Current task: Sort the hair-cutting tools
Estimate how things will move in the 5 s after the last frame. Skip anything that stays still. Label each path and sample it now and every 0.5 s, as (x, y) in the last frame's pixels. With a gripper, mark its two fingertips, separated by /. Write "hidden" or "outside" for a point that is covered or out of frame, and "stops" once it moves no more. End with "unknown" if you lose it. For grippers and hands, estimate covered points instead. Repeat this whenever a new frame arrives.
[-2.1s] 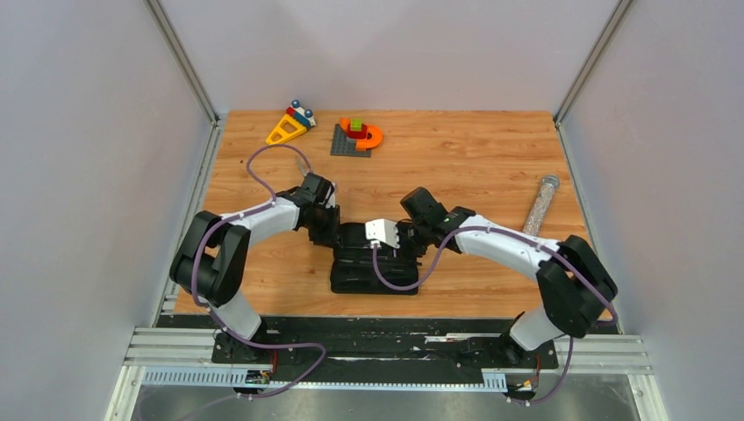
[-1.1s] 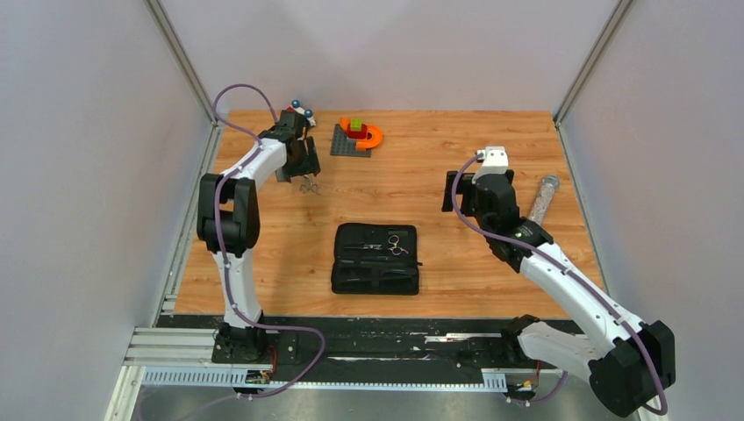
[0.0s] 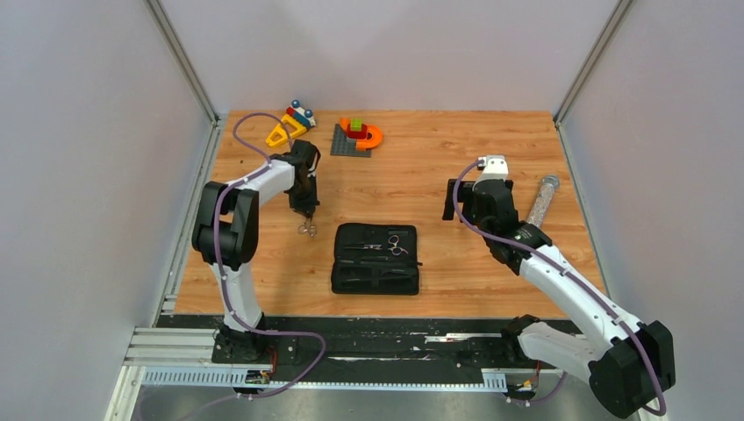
silver hair scissors: (306, 219) (302, 228) (316, 233) (330, 239) (336, 242) (335, 241) (338, 242) (349, 238) (354, 236) stops
robot's left gripper: (309, 215)/(311, 214) (306, 223)/(308, 223) (318, 219)/(320, 219) (334, 236)/(336, 237) (339, 247)/(339, 248) (336, 242)/(336, 243) (336, 244)/(337, 245) (349, 240)/(349, 241) (354, 226)/(360, 245) (318, 215)/(343, 226) (312, 235)/(339, 233)
robot's right gripper: (447, 202)/(483, 202) (434, 208)/(467, 207) (425, 216)/(457, 215) (419, 225)/(449, 226) (416, 232)/(445, 233) (414, 234)/(442, 235) (414, 234)/(442, 235) (414, 235)/(442, 236) (418, 236)/(446, 238) (418, 235)/(441, 238) (412, 235)/(424, 238)

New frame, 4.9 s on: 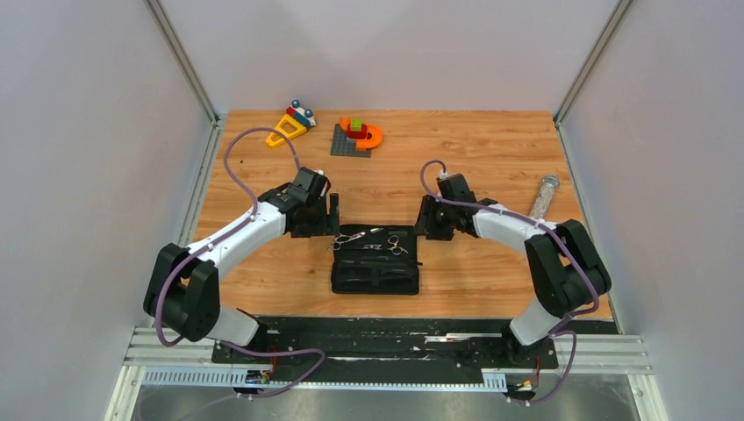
robot's left gripper: (312, 235)/(338, 233) (315, 237)/(342, 233) (336, 222)/(359, 227) (361, 224)/(378, 234) (373, 229)/(386, 239) (372, 228)/(385, 239) (378, 231)/(387, 240) (372, 226)/(385, 236) (323, 208)/(339, 209) (329, 220)/(343, 219) (334, 227)/(346, 224)

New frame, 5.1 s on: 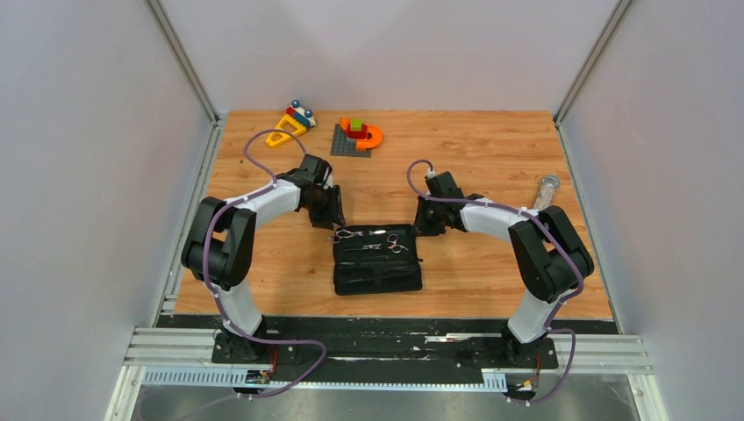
silver hair scissors: (357, 234) (358, 234) (358, 235) (359, 237) (360, 238) (360, 239) (361, 239) (366, 237) (372, 238) (373, 235) (374, 233)
robot's left gripper: (334, 228)/(346, 225) (339, 230)/(351, 228) (339, 230)/(352, 228) (342, 228)/(360, 228) (351, 227)/(371, 229) (340, 233)/(361, 234) (344, 239)/(364, 239) (352, 240)/(372, 241) (361, 241)/(381, 243) (351, 243)/(377, 244) (329, 221)/(355, 220)
robot's right gripper: (413, 232)/(415, 233) (413, 232)/(415, 233) (413, 232)/(415, 233) (413, 232)/(415, 233) (413, 227)/(415, 227) (413, 226)/(414, 226) (413, 226)/(414, 226) (412, 226)/(413, 226) (412, 226)/(413, 226) (413, 225)/(414, 225) (408, 209)/(421, 207)

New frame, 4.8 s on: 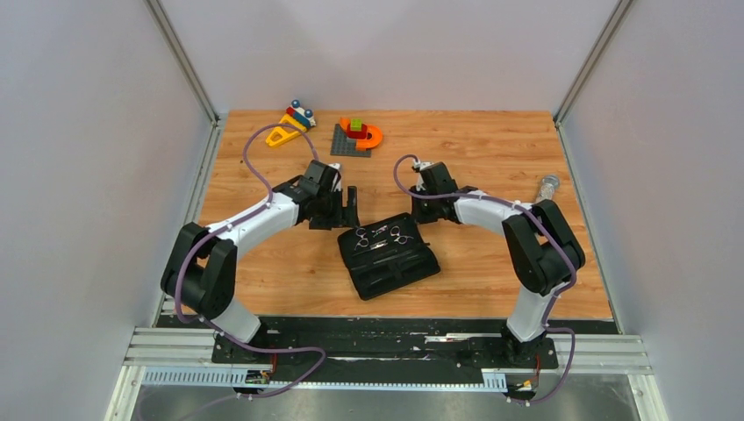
black zippered tool case: (388, 256) (388, 256) (388, 257) (378, 254) (367, 246) (355, 235) (350, 217) (353, 197) (354, 197) (355, 198) (362, 201)
silver hair scissors: (374, 233) (374, 233) (374, 233) (365, 231) (362, 224) (364, 212) (359, 195) (348, 178) (351, 178) (359, 178) (375, 189)
silver hair scissors: (391, 238) (391, 238) (391, 238) (382, 235) (373, 228) (365, 219) (360, 202) (359, 184) (361, 185) (367, 189) (375, 201)
robot's left gripper: (333, 228)/(360, 226) (341, 208)/(366, 208) (351, 220)/(375, 222) (334, 228)/(359, 227) (311, 220)/(340, 215) (262, 212)/(292, 199) (270, 237)/(299, 223) (303, 248)/(326, 231) (311, 244)/(331, 224) (317, 243)/(336, 223) (320, 244)/(339, 224)
robot's right gripper: (413, 218)/(415, 218) (412, 212)/(432, 213) (429, 265)/(437, 266) (432, 253)/(433, 253) (385, 287)/(400, 281) (367, 283)/(377, 265) (365, 246)/(381, 229) (376, 184)/(395, 176) (385, 178)/(390, 177) (391, 181)/(392, 181) (383, 241)/(395, 241)

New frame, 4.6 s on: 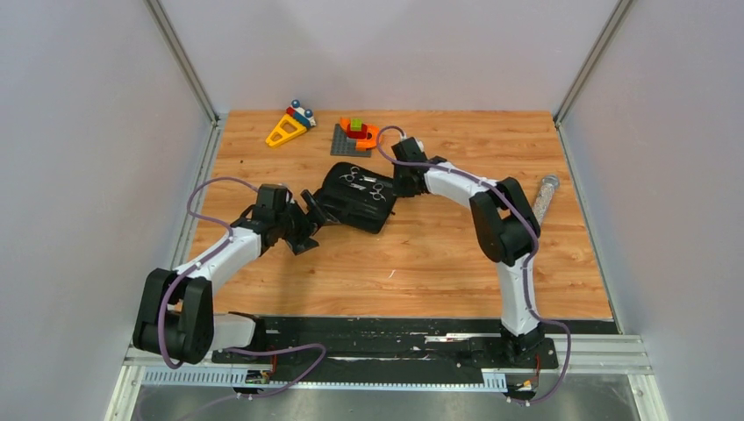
black zippered tool case: (356, 198) (364, 203) (370, 206) (376, 207) (386, 208) stops
silver hair scissors: (362, 178) (380, 193) (393, 204) (393, 204) (394, 206) hidden hidden hidden hidden hidden hidden
silver hair scissors: (369, 190) (377, 205) (382, 215) (383, 216) (385, 216) hidden hidden hidden hidden hidden hidden
robot's left gripper: (319, 242)/(338, 222) (318, 244)/(338, 225) (320, 206)/(341, 190) (334, 208)/(354, 193) (366, 210)/(387, 200) (387, 213)/(408, 206) (387, 215)/(408, 208) (387, 216)/(408, 208) (371, 209)/(392, 200) (363, 205)/(378, 199) (368, 208)/(376, 204)
robot's right gripper: (397, 194)/(398, 194) (381, 244)/(399, 244) (409, 193)/(424, 198) (402, 200)/(410, 204) (399, 203)/(406, 208) (404, 204)/(415, 212) (413, 199)/(422, 208) (406, 203)/(408, 205) (406, 205)/(407, 206) (404, 205)/(406, 206) (399, 204)/(401, 206)

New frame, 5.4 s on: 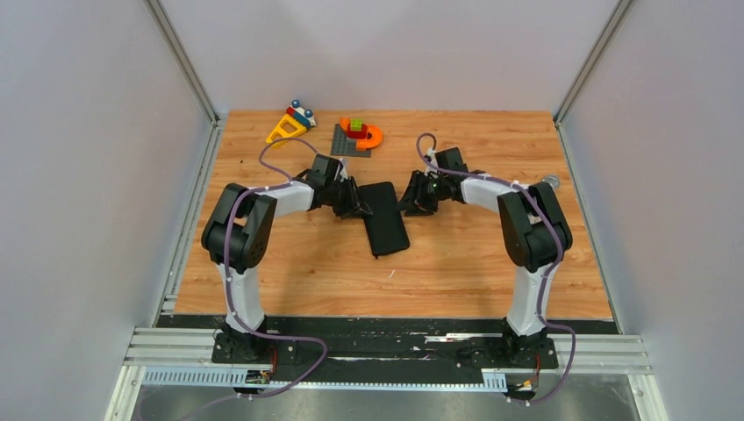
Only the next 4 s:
robot's left gripper: (366, 217)/(372, 214) (364, 228)/(369, 225) (368, 230)/(372, 226) (369, 231)/(373, 226) (365, 228)/(370, 224) (361, 222)/(372, 214) (343, 239)/(362, 226) (359, 242)/(362, 241) (360, 241)/(362, 241)
robot's right gripper: (397, 208)/(405, 212) (388, 257)/(401, 255) (387, 270)/(397, 268) (388, 269)/(391, 268) (401, 274)/(402, 274) (394, 272)/(394, 272) (365, 263)/(365, 263) (364, 264)/(364, 263) (391, 269)/(392, 268)

